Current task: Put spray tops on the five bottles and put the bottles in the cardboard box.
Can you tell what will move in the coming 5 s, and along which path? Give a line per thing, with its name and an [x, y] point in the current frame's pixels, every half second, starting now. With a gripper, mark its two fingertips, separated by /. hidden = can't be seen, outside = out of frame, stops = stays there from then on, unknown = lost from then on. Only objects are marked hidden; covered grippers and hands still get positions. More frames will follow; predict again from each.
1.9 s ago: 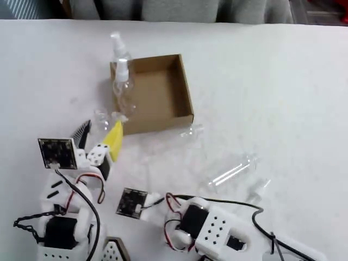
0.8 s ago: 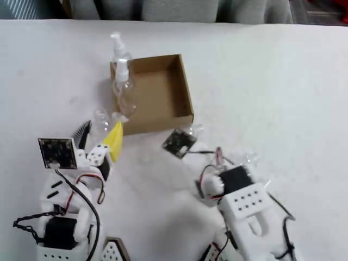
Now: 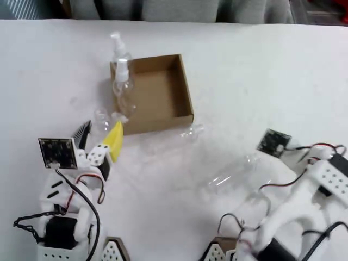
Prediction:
white spray top with tube: hidden hidden hidden hidden [324, 195] [326, 188] [321, 166] [318, 152] [315, 152] [310, 151] [308, 148]
right gripper: [301, 181]/[306, 172] outside outside outside outside outside [330, 165]/[337, 156] [331, 162]/[339, 153] [327, 160]/[334, 151] [318, 142]/[327, 150] [315, 137]/[325, 144]

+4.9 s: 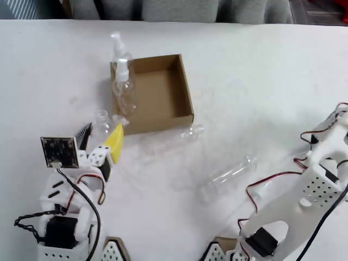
clear plastic bottle: [101, 133] [101, 133] [113, 127] [138, 133] [162, 139] [163, 138] [158, 136] [157, 138] stops
white spray top with tube: [310, 152] [300, 130] [291, 142] [280, 106] [269, 69] [226, 62] [178, 63] [174, 73] [172, 78] [171, 88] [170, 98]
left gripper: [91, 122]/[121, 122] [91, 122]/[121, 122] [107, 113]/[137, 115] [134, 118]/[163, 124] [161, 122]/[188, 132] [161, 122]/[187, 134] [153, 122]/[180, 133] stops
right gripper: [318, 142]/[327, 150] [304, 117]/[315, 123] [295, 127]/[306, 132] [276, 91]/[295, 94] [258, 56]/[283, 57] [213, 51]/[240, 49] [165, 55]/[192, 49] [161, 66]/[187, 60] [160, 71]/[184, 65] [159, 81]/[185, 75] [159, 94]/[186, 86]

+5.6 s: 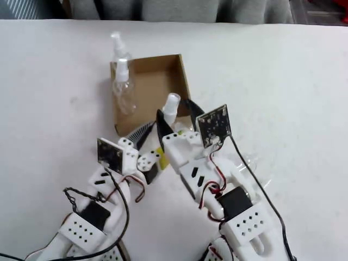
clear plastic bottle: [157, 139] [157, 139] [157, 139] [157, 139] [157, 139] [151, 129] [113, 107] [114, 94] [119, 96] [121, 103] [123, 107]
white spray top with tube: [170, 111] [169, 111] [169, 111] [167, 111] [166, 114] [153, 103] [110, 80] [115, 66] [122, 70] [122, 77] [123, 82]
left gripper: [156, 121]/[181, 132] [156, 120]/[181, 131] [156, 120]/[182, 130] [155, 121]/[180, 134] [156, 120]/[181, 131] [141, 112]/[170, 119] [101, 87]/[135, 89] [103, 73]/[135, 77] [109, 77]/[138, 80] [111, 85]/[139, 87] [113, 89]/[139, 91]
right gripper: [159, 109]/[188, 99] [166, 96]/[176, 92] [185, 72]/[191, 72] [168, 85]/[173, 84] [192, 78]/[197, 78] [217, 130]/[223, 130] [229, 133]/[234, 134] stops

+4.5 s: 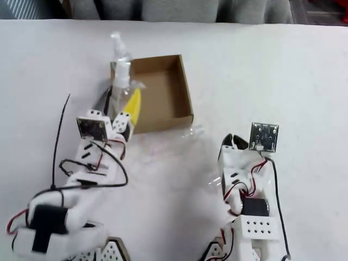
clear plastic bottle: [121, 103] [123, 107] [125, 111] [126, 110] [130, 111] stops
white spray top with tube: [122, 77] [123, 82] [126, 87] [127, 86] [130, 89] stops
left gripper: [111, 85]/[139, 87] [113, 89]/[139, 91] [116, 95]/[141, 97] [117, 94]/[142, 96] [120, 105]/[157, 110] [120, 103]/[157, 111] [113, 108]/[153, 118] [95, 99]/[135, 103] [78, 113]/[127, 118] [62, 127]/[118, 132] [90, 132]/[134, 144]
right gripper: [230, 134]/[235, 135] [230, 134]/[235, 135] [230, 134]/[235, 135] [230, 134]/[235, 135] [230, 134]/[235, 135] [230, 134]/[235, 135] [230, 134]/[235, 135] [230, 134]/[235, 135] [230, 134]/[235, 135] [230, 134]/[235, 135] [249, 139]/[254, 142]

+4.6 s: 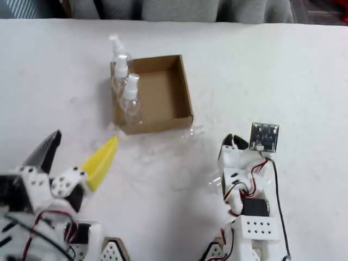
clear plastic bottle: [172, 140] [172, 140] [172, 140] hidden [172, 140] [173, 141] [173, 143] [175, 150] [171, 158] [168, 162] [167, 162]
left gripper: [59, 130]/[116, 135] [98, 133]/[138, 146] [138, 135]/[160, 157] [164, 132]/[173, 166] [170, 127]/[178, 160] [171, 127]/[178, 157] [172, 127]/[177, 156] [173, 130]/[177, 164] [171, 132]/[175, 173] [177, 135]/[183, 177] [179, 136]/[185, 175]
right gripper: [230, 134]/[235, 135] [254, 141]/[259, 143] [278, 148]/[283, 151] [284, 150]/[288, 153] [282, 149]/[287, 152] [281, 148]/[285, 151] [279, 148]/[283, 150] [278, 147]/[283, 150] [276, 146]/[280, 149] stops

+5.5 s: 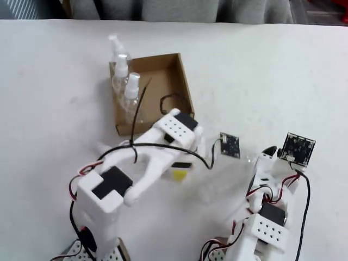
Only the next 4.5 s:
clear plastic bottle: [165, 163] [163, 165] [162, 168] [161, 170] [161, 172] [163, 174] [166, 175] [168, 176] stops
left gripper: [177, 141]/[179, 180] [169, 147]/[170, 186] [161, 152]/[162, 193] [157, 157]/[162, 198] [155, 156]/[163, 196] [154, 151]/[170, 183] [154, 149]/[184, 170] [127, 141]/[164, 153] [79, 135]/[120, 137] [41, 152]/[80, 144]
right gripper: [276, 146]/[280, 149] [276, 146]/[280, 149] [276, 146]/[280, 149] [276, 146]/[280, 149] [276, 146]/[280, 149] [276, 146]/[280, 149] [276, 146]/[280, 149] [275, 147]/[280, 150] [264, 147]/[270, 150] [222, 139]/[228, 139]

